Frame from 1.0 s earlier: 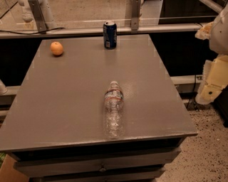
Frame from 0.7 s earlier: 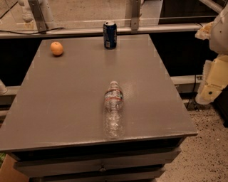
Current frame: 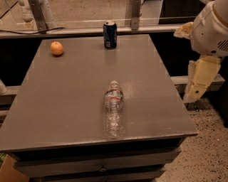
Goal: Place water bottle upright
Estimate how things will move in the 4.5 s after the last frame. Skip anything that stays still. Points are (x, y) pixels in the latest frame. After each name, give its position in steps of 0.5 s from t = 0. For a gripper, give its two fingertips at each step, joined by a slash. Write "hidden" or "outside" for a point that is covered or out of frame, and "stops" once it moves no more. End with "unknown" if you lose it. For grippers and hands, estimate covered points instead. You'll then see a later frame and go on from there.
robot gripper with yellow fingers: (174, 35)/(186, 102) (151, 43)/(176, 102) (128, 53)/(167, 106) (119, 59)/(163, 109) (105, 66)/(156, 108) (89, 74)/(148, 106) (76, 82)/(138, 103) (81, 88)/(135, 103) (95, 100)/(126, 108) (100, 104)/(122, 111)

